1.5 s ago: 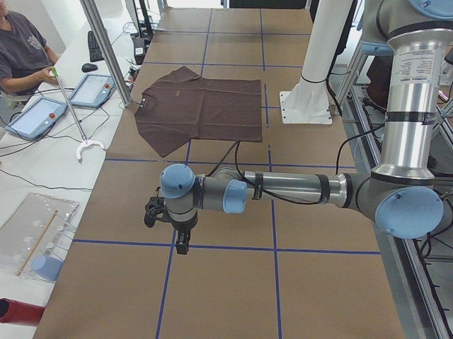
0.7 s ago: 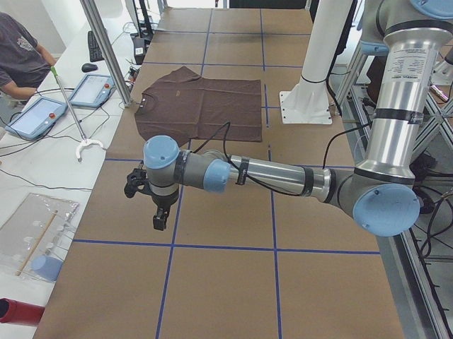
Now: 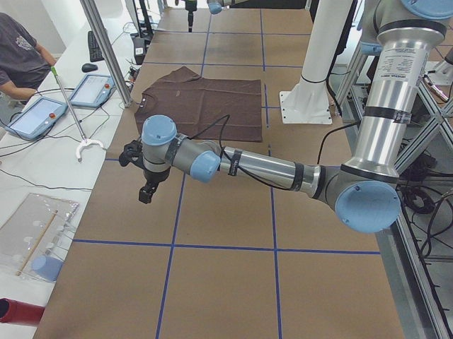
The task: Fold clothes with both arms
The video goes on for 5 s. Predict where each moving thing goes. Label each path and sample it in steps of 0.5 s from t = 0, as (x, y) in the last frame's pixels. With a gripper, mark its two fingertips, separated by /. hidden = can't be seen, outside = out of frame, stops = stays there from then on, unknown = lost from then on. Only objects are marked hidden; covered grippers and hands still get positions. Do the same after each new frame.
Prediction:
robot's left gripper: (148, 201)/(162, 181) (146, 196)/(161, 177) (146, 195)/(161, 176) (146, 196)/(161, 177) (146, 195)/(161, 176) (145, 195)/(160, 176) (145, 195)/(160, 176) (145, 195)/(160, 176) (145, 195)/(160, 176) (142, 190)/(157, 171) (149, 162)/(158, 144)
robot's right gripper: (190, 34)/(190, 30) (178, 57)/(179, 51) (181, 67)/(181, 60) (184, 70)/(184, 63) (184, 71)/(184, 65) (184, 69)/(184, 68) (179, 68)/(179, 68) (171, 72)/(171, 72) (170, 84)/(170, 84) (172, 88)/(171, 81) (177, 68)/(180, 61)

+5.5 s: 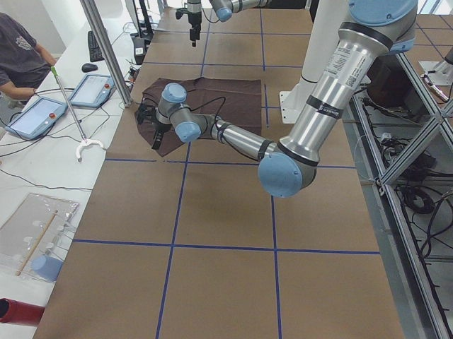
robot's left gripper: (154, 149)/(157, 133) (156, 154)/(157, 139) (161, 158)/(162, 144) (161, 160)/(162, 146) (160, 158)/(161, 148) (160, 157)/(161, 150) (161, 154)/(161, 152) (162, 143)/(162, 143) (163, 119)/(163, 119) (173, 113)/(173, 112) (174, 109)/(174, 109)
robot's right gripper: (195, 48)/(199, 41) (206, 44)/(208, 37) stops

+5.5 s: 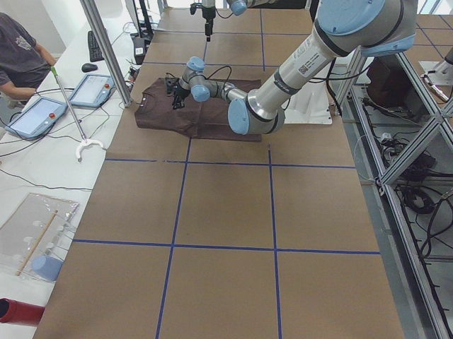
robot's left gripper: (174, 108)/(174, 106) (182, 109)/(181, 96) (195, 112)/(196, 99) (201, 106)/(203, 92) (202, 101)/(204, 87) (203, 99)/(205, 85) (203, 99)/(205, 85) (203, 100)/(205, 85) (202, 100)/(204, 85) (209, 105)/(209, 91) (240, 125)/(234, 112)
robot's right gripper: (209, 43)/(211, 36) (212, 44)/(214, 38) (229, 55)/(231, 48) (248, 73)/(250, 65) (254, 83)/(257, 75) (258, 86)/(260, 78) (258, 86)/(260, 79) (258, 84)/(259, 82) (259, 82)/(259, 82) (256, 78)/(256, 78) (254, 74)/(254, 74)

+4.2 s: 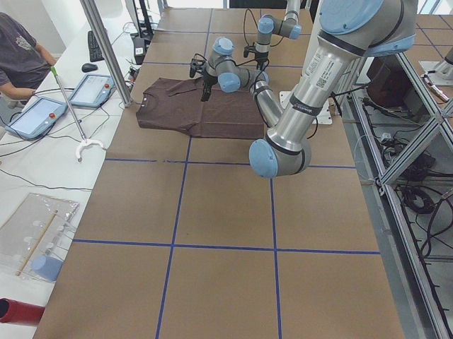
robot's left gripper: (203, 101)/(204, 87) (222, 111)/(219, 97) (249, 133)/(242, 121) (266, 140)/(257, 128) (271, 140)/(262, 129) (268, 136)/(259, 125) (267, 138)/(258, 127) (265, 140)/(256, 129) (264, 140)/(257, 131) (261, 138)/(259, 134) (260, 135)/(260, 134)
robot's right gripper: (258, 81)/(258, 81) (255, 76)/(255, 75) (253, 73)/(253, 73) (252, 72)/(252, 72) (252, 71)/(252, 71) stops

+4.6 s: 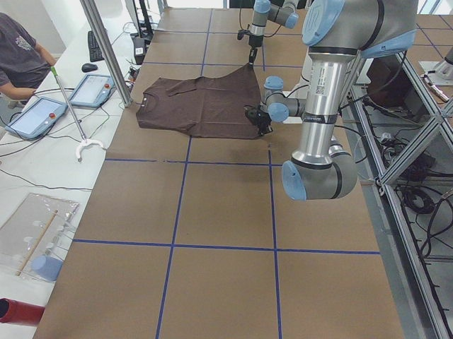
dark brown T-shirt: (202, 105) (209, 104) (216, 104) (220, 103) (215, 104) (209, 106) (204, 105) (200, 105) (198, 105) stops
robot's left gripper: (261, 137)/(259, 135) (261, 134)/(260, 134) (267, 119)/(267, 118) (283, 111)/(283, 111) (272, 108)/(272, 108) (242, 107)/(242, 106) (215, 114)/(215, 113) (193, 121)/(193, 120) (178, 121)/(179, 120) (171, 124)/(171, 124) (170, 124)/(170, 124)
robot's right gripper: (250, 70)/(250, 69) (250, 68)/(250, 68) (261, 66)/(261, 66) (277, 62)/(277, 62) (260, 58)/(260, 58) (236, 57)/(235, 57) (211, 57)/(211, 57) (195, 63)/(195, 63) (187, 66)/(187, 66) (182, 69)/(182, 69) (180, 68)/(180, 68)

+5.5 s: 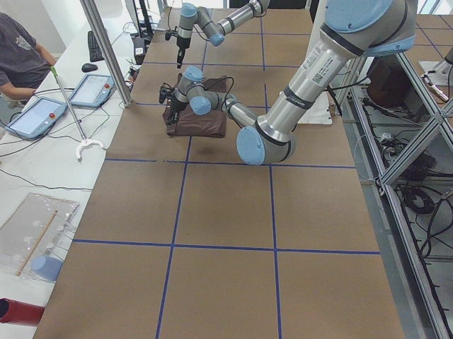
dark brown T-shirt: (196, 106) (196, 106) (196, 106) (196, 106) (196, 106) (199, 104) (208, 100) (221, 96) (233, 92) (238, 90) (238, 90)
robot's left gripper: (169, 124)/(169, 120) (167, 126)/(169, 112) (170, 126)/(172, 111) (173, 127)/(176, 112) (174, 126)/(176, 111) (174, 126)/(176, 110) (176, 123)/(178, 108) (184, 120)/(186, 104) (213, 117)/(209, 101) (239, 120)/(232, 107) (243, 123)/(236, 112)
robot's right gripper: (179, 69)/(180, 67) (180, 70)/(183, 64) (201, 74)/(203, 68) (216, 78)/(218, 73) (220, 82)/(222, 78) (224, 80)/(224, 80) (250, 74)/(250, 74) (276, 70)/(276, 69) (265, 66)/(263, 62) (249, 62)/(249, 59) (247, 62)/(247, 59)

